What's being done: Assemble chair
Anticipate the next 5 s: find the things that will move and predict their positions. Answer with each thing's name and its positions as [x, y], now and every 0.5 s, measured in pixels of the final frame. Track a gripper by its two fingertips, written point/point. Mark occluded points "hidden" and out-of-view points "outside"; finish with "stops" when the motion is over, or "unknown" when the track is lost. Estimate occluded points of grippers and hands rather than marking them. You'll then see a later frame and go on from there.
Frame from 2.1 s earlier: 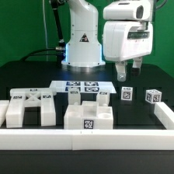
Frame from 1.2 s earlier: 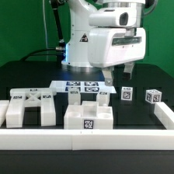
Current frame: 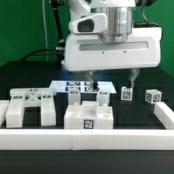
white chair seat: [89, 117] [89, 117] [89, 117] [89, 117] [88, 117] [87, 118] [91, 118] [108, 118] [129, 119] [140, 121] [142, 120]
gripper: [97, 89]/[126, 88] [92, 94]/[122, 92] [89, 107]/[119, 105] [92, 118]/[122, 116] [97, 119]/[117, 118] [106, 119]/[107, 118] [106, 119]/[108, 118] [126, 118]/[128, 117] [149, 118]/[150, 118] [159, 122]/[160, 121] [161, 120]/[162, 120]

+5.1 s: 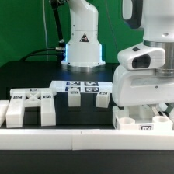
white chair seat: [142, 120] [140, 122] [136, 123] stops
gripper: [161, 121]/[163, 121] [148, 122]/[160, 122] [120, 96]/[150, 94] [98, 83]/[127, 82] [100, 83]/[128, 82] [91, 84]/[118, 84] [85, 84]/[111, 84] [87, 87]/[113, 87] [89, 95]/[115, 95] [90, 98]/[115, 98] [96, 99]/[110, 99]

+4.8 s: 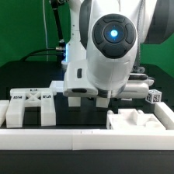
white chair leg: [103, 98] [105, 96] [109, 86] [110, 81] [111, 79] [115, 80] [118, 81] [121, 86] [127, 90] [138, 87] [146, 88]
gripper: [93, 99]/[113, 99] [98, 99]/[109, 99] [102, 88]/[113, 88] [103, 83]/[115, 82] [105, 75]/[118, 74] [106, 79]/[120, 78] [109, 79]/[124, 79] [108, 84]/[123, 84] [116, 82]/[131, 82] [127, 79]/[143, 79] [137, 79]/[153, 79]

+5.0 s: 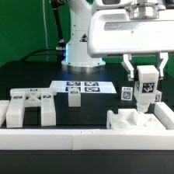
white chair leg: [146, 88] [150, 93] [160, 98] [159, 103] [159, 104] [156, 106] [155, 110] stops
gripper: [137, 79]/[153, 79] [142, 83]/[157, 83] [153, 89]/[167, 89] [152, 93]/[166, 93] [151, 94]/[166, 94] [149, 98]/[164, 97] [148, 102]/[162, 102] [149, 102]/[163, 102] [140, 99]/[171, 99] [139, 86]/[172, 86] [138, 95]/[170, 93]

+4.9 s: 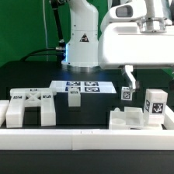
white chair seat: [135, 121] [135, 121] [135, 121] [135, 122] [137, 122] [141, 122] [145, 122] stops
white chair leg: [156, 110] [156, 110] [156, 110] [153, 110] [155, 110] [159, 109] [163, 109] [165, 110] stops
gripper: [139, 91]/[171, 90] [138, 96]/[171, 94] [135, 101]/[167, 99] [144, 101]/[159, 100] [149, 100]/[165, 100] [157, 100]/[171, 101] [160, 99]/[171, 100] [156, 98]/outside [149, 99]/outside [146, 100]/outside [148, 100]/outside

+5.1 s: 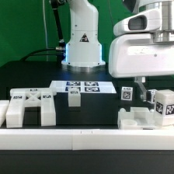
gripper: [148, 100]/outside [157, 99]/[172, 99] [157, 99]/[172, 99] [161, 98]/[172, 99] [163, 97]/[172, 99] [156, 99]/outside [152, 100]/outside [150, 101]/outside [160, 101]/outside [160, 101]/outside [163, 100]/outside

